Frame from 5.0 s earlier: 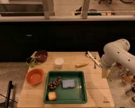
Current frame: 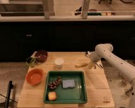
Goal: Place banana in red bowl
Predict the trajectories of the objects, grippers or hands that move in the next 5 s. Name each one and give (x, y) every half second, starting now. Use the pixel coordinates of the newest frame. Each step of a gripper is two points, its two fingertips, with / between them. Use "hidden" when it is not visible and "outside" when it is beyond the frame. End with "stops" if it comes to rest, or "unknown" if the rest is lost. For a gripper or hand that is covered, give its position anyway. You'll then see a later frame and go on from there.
robot's right gripper: (89, 69)/(89, 57) (89, 69)/(88, 58) (89, 70)/(88, 58) (89, 70)/(87, 59) (89, 70)/(87, 59) stops

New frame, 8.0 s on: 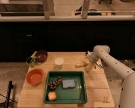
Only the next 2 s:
robot's right gripper: (89, 70)/(86, 59) (87, 70)/(83, 60) (85, 70)/(81, 61) (83, 67)/(82, 65) (85, 65)/(85, 64)

